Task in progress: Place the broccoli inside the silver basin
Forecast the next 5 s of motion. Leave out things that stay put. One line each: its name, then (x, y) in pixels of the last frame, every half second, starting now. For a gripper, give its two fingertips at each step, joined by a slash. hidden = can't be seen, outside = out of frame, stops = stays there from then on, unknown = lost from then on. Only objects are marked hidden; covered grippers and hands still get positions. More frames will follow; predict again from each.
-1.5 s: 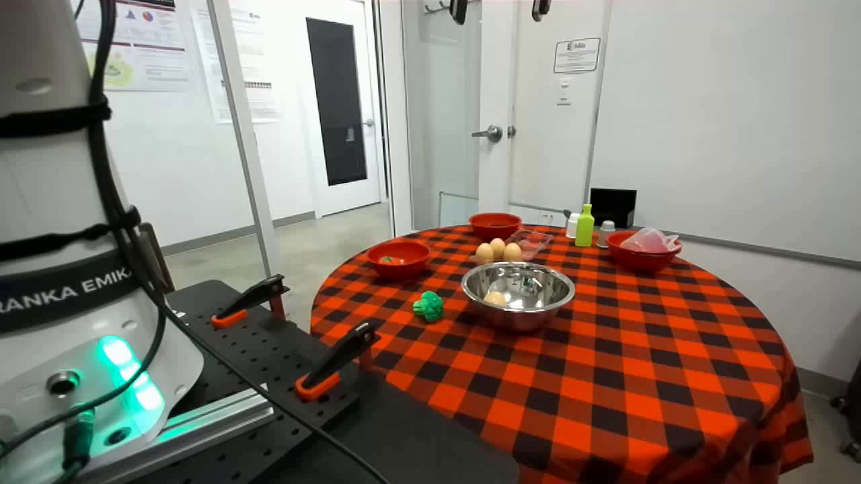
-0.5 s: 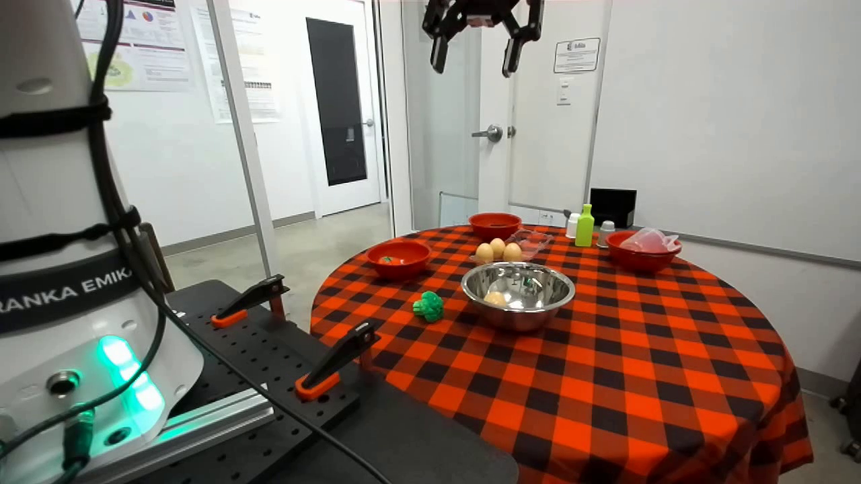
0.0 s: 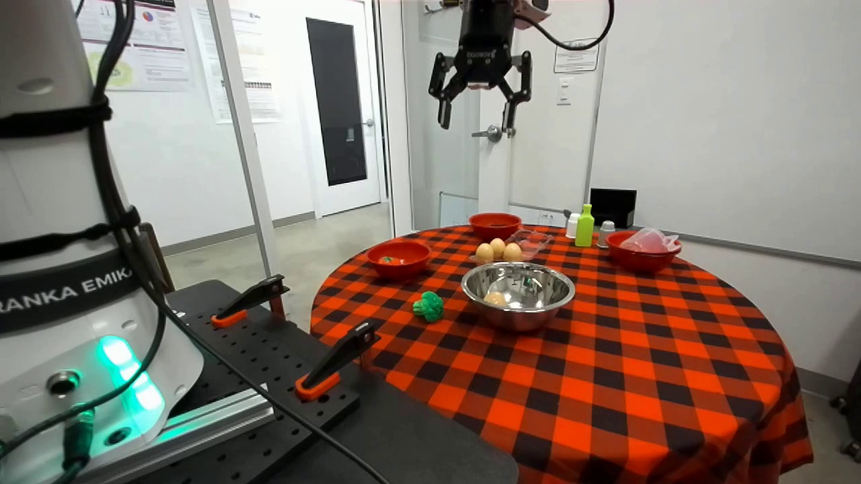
gripper: (506, 133)/(450, 131) (477, 193)/(428, 187) (453, 222)/(408, 214) (452, 224)/(407, 216) (447, 240)/(405, 232) (421, 272)/(384, 259) (420, 295)/(384, 281) (422, 303)/(386, 293) (430, 304)/(394, 295) (436, 305)/(401, 297) (439, 313)/(403, 304)

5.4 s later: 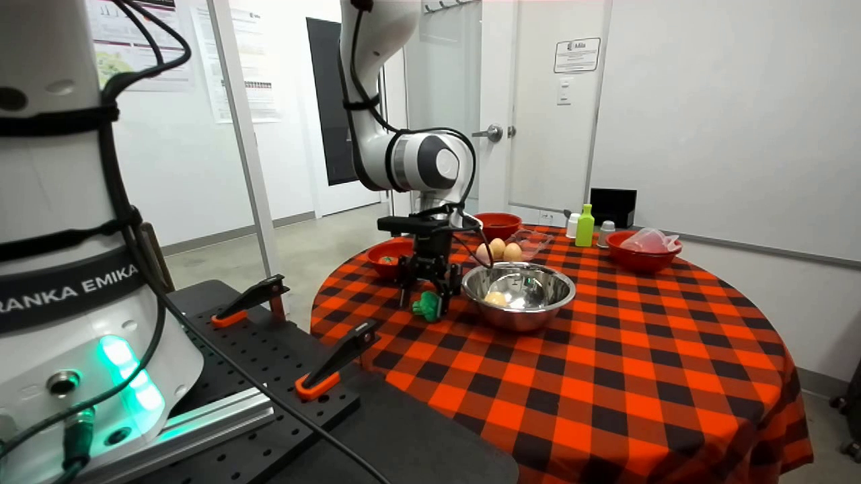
green toy broccoli: (428, 307) (425, 304) (425, 274) (433, 243) (474, 245) (508, 257) (517, 286) (521, 304) stops
gripper: (440, 317)/(407, 308) (435, 321)/(412, 314) (438, 297)/(414, 292) (445, 261)/(420, 258) (485, 265)/(459, 261) (524, 276)/(496, 272) (530, 304)/(502, 299) (542, 313)/(504, 306) (545, 312)/(504, 304) (536, 292)/(497, 283) (518, 248)/(479, 241)

